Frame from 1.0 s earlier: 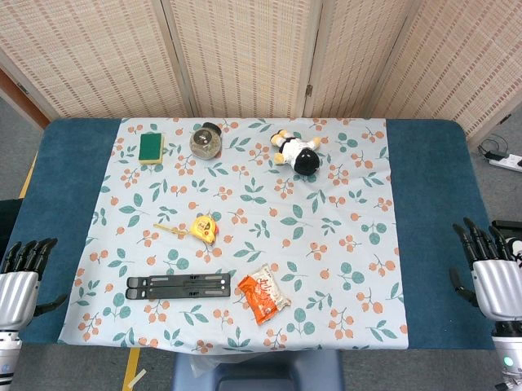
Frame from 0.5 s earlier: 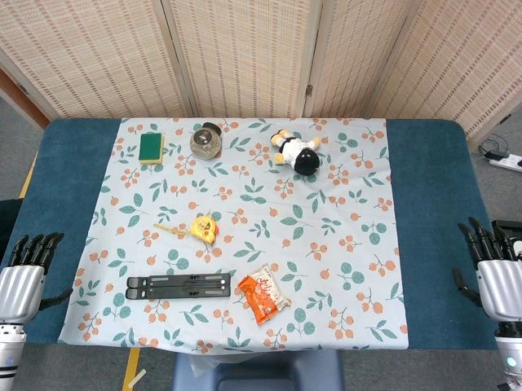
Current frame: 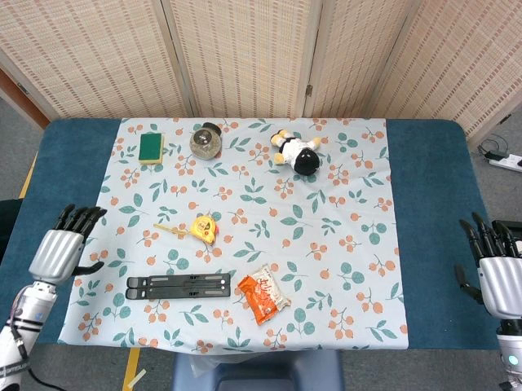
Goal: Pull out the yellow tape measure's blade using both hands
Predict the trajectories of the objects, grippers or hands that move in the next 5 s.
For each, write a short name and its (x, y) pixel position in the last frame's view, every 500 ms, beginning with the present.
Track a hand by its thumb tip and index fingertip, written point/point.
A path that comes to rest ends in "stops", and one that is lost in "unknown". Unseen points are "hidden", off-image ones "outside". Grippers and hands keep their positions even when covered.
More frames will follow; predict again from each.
yellow tape measure: (203, 229) (203, 229) (203, 229) (203, 229) (203, 230) (205, 229) (212, 226) (223, 225) (245, 221) (255, 222) (258, 223)
left robot hand: (103, 263)/(106, 210) (144, 247)/(158, 201) (171, 243)/(193, 203) (187, 242)/(207, 208) (195, 243)/(212, 214) (200, 241)/(213, 216) (209, 240)/(217, 212) (222, 239)/(226, 210) (244, 236)/(247, 205) (254, 237)/(257, 206) (257, 239)/(259, 208)
right robot hand: (458, 266)/(461, 220) (462, 267)/(467, 221) (464, 268)/(470, 223) (465, 270)/(472, 224) (467, 270)/(473, 225) (450, 266)/(455, 222) (390, 261)/(387, 217) (313, 257)/(304, 214) (283, 245)/(277, 201) (270, 242)/(266, 195) (267, 240)/(263, 191)

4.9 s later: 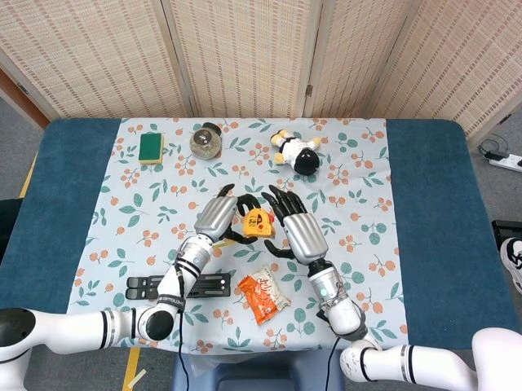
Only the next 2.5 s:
yellow tape measure: (258, 223) (257, 222) (254, 219) (253, 216) (240, 213) (223, 211)
left robot hand: (257, 239)/(259, 208) (256, 239)/(258, 208) (253, 235)/(254, 204) (252, 232)/(252, 201) (240, 228)/(240, 198) (223, 226)/(223, 196)
right robot hand: (266, 241)/(262, 192) (270, 235)/(270, 186) (277, 222)/(280, 177) (277, 222)/(278, 202) (287, 219)/(288, 215) (303, 215)/(303, 211)

